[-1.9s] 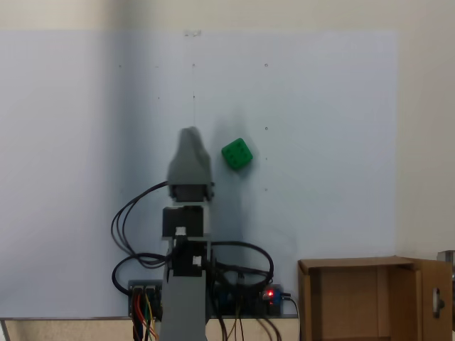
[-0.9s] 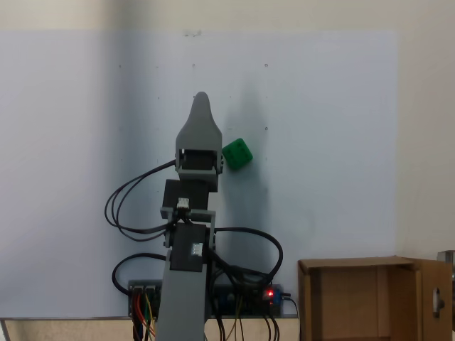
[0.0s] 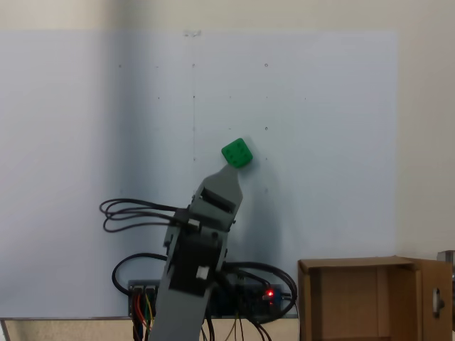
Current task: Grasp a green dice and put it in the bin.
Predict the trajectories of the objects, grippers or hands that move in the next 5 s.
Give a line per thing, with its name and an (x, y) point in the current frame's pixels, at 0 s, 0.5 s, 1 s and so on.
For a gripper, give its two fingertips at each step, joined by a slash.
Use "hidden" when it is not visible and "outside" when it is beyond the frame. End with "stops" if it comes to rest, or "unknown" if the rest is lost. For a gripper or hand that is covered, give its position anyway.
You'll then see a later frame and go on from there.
gripper: (229, 170)/(208, 202) (238, 171)/(213, 200) (248, 163)/(218, 187) (251, 151)/(223, 175) (254, 148)/(224, 171) (255, 139)/(226, 162) (253, 139)/(225, 161) (252, 140)/(225, 162) (251, 141)/(224, 161) (251, 141)/(225, 161) (246, 146)/(225, 162)

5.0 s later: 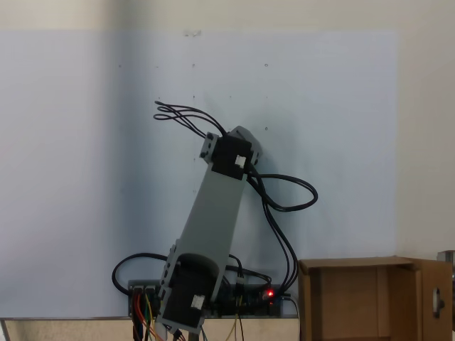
green dice: hidden hidden hidden hidden hidden (335, 221) (364, 302) (362, 315) (364, 313) hidden (358, 328)
gripper: (246, 146)/(225, 162) (240, 150)/(227, 161) (244, 146)/(229, 157) (258, 108)/(241, 120) (278, 119)/(260, 130) (365, 216)/(343, 218) (393, 319)/(370, 312) (391, 322)/(369, 316) (414, 329)/(368, 316) (434, 258)/(385, 258) (301, 75)/(281, 109)

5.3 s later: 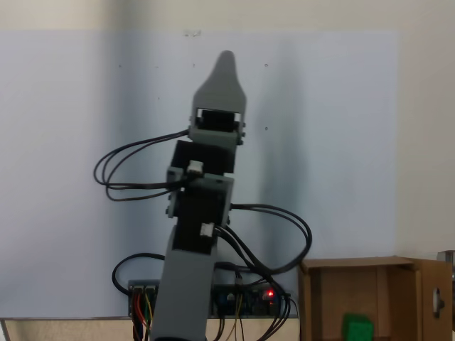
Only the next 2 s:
gripper: (226, 49)/(222, 89) (214, 61)/(213, 99) (220, 75)/(218, 104) (213, 96)/(213, 116) (203, 114)/(205, 127)

